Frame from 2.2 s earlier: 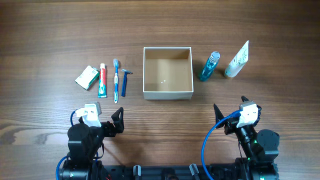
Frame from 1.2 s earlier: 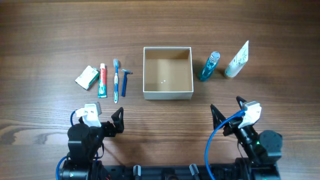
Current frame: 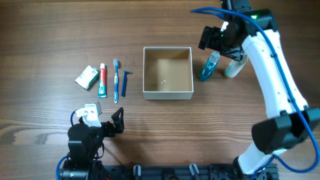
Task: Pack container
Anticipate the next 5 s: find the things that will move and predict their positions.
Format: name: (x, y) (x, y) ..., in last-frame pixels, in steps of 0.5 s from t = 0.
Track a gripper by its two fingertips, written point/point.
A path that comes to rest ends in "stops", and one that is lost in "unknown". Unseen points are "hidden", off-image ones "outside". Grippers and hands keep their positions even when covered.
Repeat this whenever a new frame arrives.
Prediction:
blue mouthwash bottle: (209, 67) (209, 67) (207, 64) (186, 56) (184, 60) stops
white lotion tube: (238, 61) (238, 61) (238, 61) (238, 61) (238, 61) (238, 61) (238, 61) (238, 61) (236, 60) (211, 66) (190, 72)
robot's right gripper: (202, 46)/(227, 54) (204, 64)/(218, 69) (212, 59)/(220, 61) (184, 58)/(194, 57) (179, 61)/(189, 59) (173, 60)/(197, 56) (238, 35)/(267, 41) (236, 57)/(249, 61) (242, 60)/(244, 60) (213, 71)/(216, 70) (190, 70)/(192, 69)

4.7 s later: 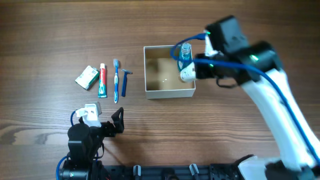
white lotion tube: (196, 71) (186, 73) stops
green and white soap pack: (87, 78) (87, 78) (87, 78) (87, 78) (87, 78) (87, 78) (87, 78) (87, 77) (87, 77) (93, 74) (124, 70)
robot's left gripper: (99, 109)/(122, 109) (99, 109)/(122, 109) (99, 109)/(122, 109) (101, 106)/(123, 106) (73, 94)/(99, 84) (74, 82)/(101, 81) (64, 81)/(88, 86) (73, 75)/(92, 82) (80, 74)/(96, 79) (83, 74)/(93, 73) (91, 69)/(102, 66)
robot's right gripper: (198, 67)/(201, 67) (185, 70)/(197, 69) (203, 56)/(234, 56) (247, 48)/(277, 59) (238, 47)/(263, 59) stops

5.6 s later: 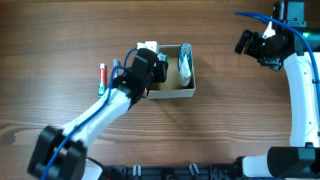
green and white soap pack: (161, 66) (169, 74) (168, 80) stops
red and teal toothpaste tube: (102, 81) (102, 81) hidden (102, 81) (102, 81) (107, 69) (155, 76) (158, 78) stops
robot's left gripper: (156, 63)/(167, 63) (160, 64)/(171, 64) (106, 74)/(128, 69) (95, 85)/(112, 81) (99, 80)/(106, 79) (108, 66)/(110, 66) (157, 65)/(159, 66) (120, 60)/(134, 60) (108, 81)/(121, 77) (111, 80)/(119, 80) (111, 81)/(111, 81)

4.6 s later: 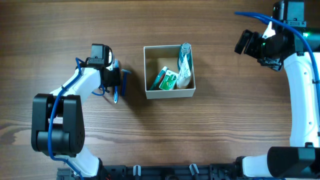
blue and white toothbrush: (116, 81) (112, 82) (137, 61) (158, 68) (163, 73) stops
dark blue razor: (125, 82) (125, 82) (125, 82) hidden (125, 82) (125, 82) (128, 80) (149, 60) (157, 74) (154, 73) (154, 73)
robot's left gripper: (111, 80)/(118, 80) (111, 81)/(111, 81) (127, 56)/(128, 56) (158, 65)/(162, 65) (117, 66)/(132, 65) (119, 81)/(129, 82) (125, 83)/(125, 83) (151, 54)/(152, 54) (140, 56)/(166, 56) (97, 58)/(129, 55) (71, 95)/(98, 88)

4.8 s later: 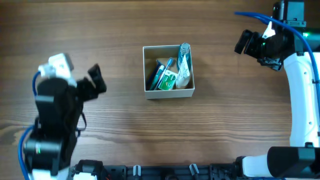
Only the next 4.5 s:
robot's left gripper: (67, 73)/(97, 65) (85, 113)/(109, 108) (89, 117)/(112, 112) stops
robot's right gripper: (238, 47)/(263, 59) (238, 47)/(263, 59) (238, 47)/(263, 59) (238, 47)/(263, 59) (251, 50)/(284, 53) (230, 105)/(257, 104) (223, 107)/(248, 106) stops

